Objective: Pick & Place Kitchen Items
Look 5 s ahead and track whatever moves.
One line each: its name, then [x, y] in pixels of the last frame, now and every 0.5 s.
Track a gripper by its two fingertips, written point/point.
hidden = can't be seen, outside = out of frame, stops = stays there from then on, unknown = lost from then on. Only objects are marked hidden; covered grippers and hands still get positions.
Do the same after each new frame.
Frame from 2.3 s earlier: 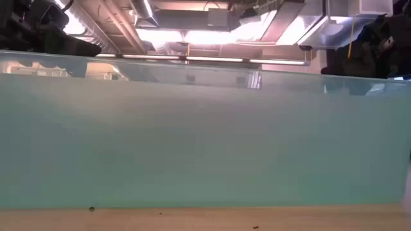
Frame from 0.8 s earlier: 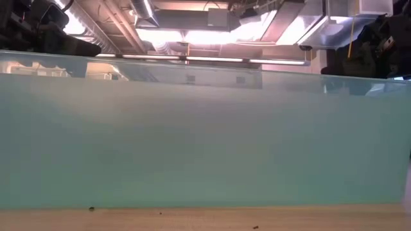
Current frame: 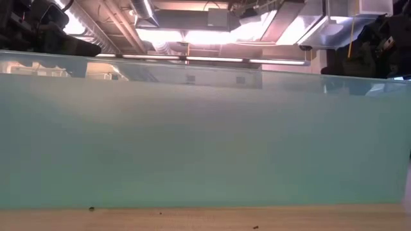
right gripper: [321, 70]/[322, 73] [321, 70]/[322, 73] [321, 70]/[322, 73] [321, 70]/[322, 73] [321, 70]/[322, 73] [321, 70]/[322, 73] [321, 70]/[322, 73] [321, 70]/[322, 73] [321, 65]/[322, 68] [321, 53]/[322, 55] [321, 40]/[322, 43]

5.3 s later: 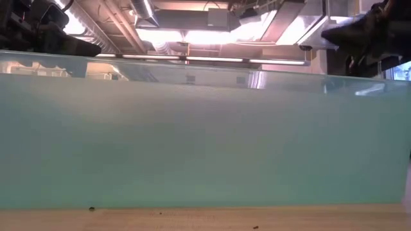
left gripper: [101, 49]/[100, 51] [101, 49]/[100, 51] [101, 49]/[100, 51] [101, 49]/[100, 51] [101, 49]/[100, 51] [97, 35]/[93, 45] [89, 1]/[78, 31] outside outside [143, 6]/[142, 8] [143, 0]/[141, 1]
right gripper: [321, 33]/[322, 36] [308, 49]/[308, 52] [293, 64]/[294, 66] [278, 75]/[279, 77] [267, 77]/[268, 80] [261, 54]/[261, 58] [259, 35]/[260, 38] [231, 20]/[231, 23] [215, 30]/[216, 33] [212, 40]/[212, 43] [211, 32]/[211, 36]

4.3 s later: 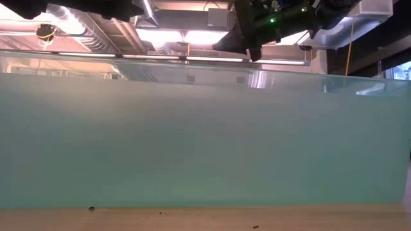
left gripper: [143, 10]/[142, 13] [143, 0]/[141, 1] outside outside outside outside outside outside outside outside outside
right gripper: [213, 46]/[213, 48] [211, 32]/[211, 35] [211, 33]/[211, 36] [211, 35]/[212, 38] [211, 35]/[212, 39] [211, 35]/[212, 39] [219, 32]/[221, 35] [229, 24]/[232, 27] [228, 12]/[232, 15] [230, 3]/[234, 5] [229, 1]/[232, 3]

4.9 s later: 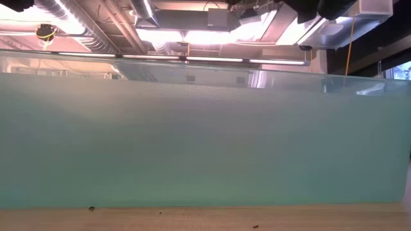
left gripper: outside outside outside outside [118, 43]/[115, 45] [90, 74]/[86, 76] [78, 85]/[74, 87] [87, 90]/[82, 92] [118, 94]/[113, 96] [116, 101]/[110, 102] [111, 112]/[104, 112]
right gripper: [229, 1]/[232, 3] outside outside outside [166, 28]/[168, 32] [125, 59]/[128, 61] [115, 62]/[117, 65] [150, 64]/[155, 67] [227, 82]/[242, 79] [243, 94]/[259, 94] [237, 82]/[254, 85]

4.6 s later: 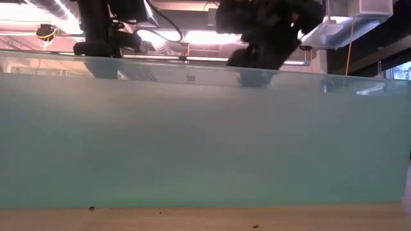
left gripper: [113, 103]/[108, 103] [110, 114]/[103, 114] [108, 125]/[99, 125] [108, 132]/[95, 132] [111, 133]/[92, 133] [114, 138]/[91, 138] [117, 149]/[94, 149] [117, 153]/[94, 153] [116, 156]/[94, 156] [113, 157]/[95, 157] [110, 157]/[98, 157]
right gripper: [243, 96]/[258, 96] [236, 78]/[253, 82] [228, 61]/[249, 68] [224, 50]/[246, 59] [223, 50]/[246, 59] [223, 49]/[246, 58] [226, 49]/[247, 58] stops

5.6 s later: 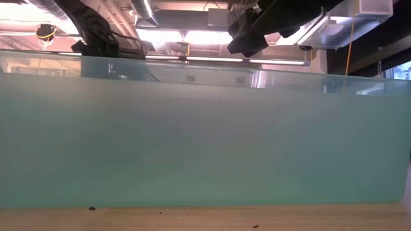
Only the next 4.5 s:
left gripper: [101, 153]/[92, 153] [95, 149]/[86, 149] [90, 144]/[81, 144] [85, 139]/[75, 139] [77, 132]/[68, 130] [69, 124]/[60, 122] [69, 121]/[60, 119] [69, 118]/[60, 116] [72, 116]/[62, 114] [75, 114]/[64, 112]

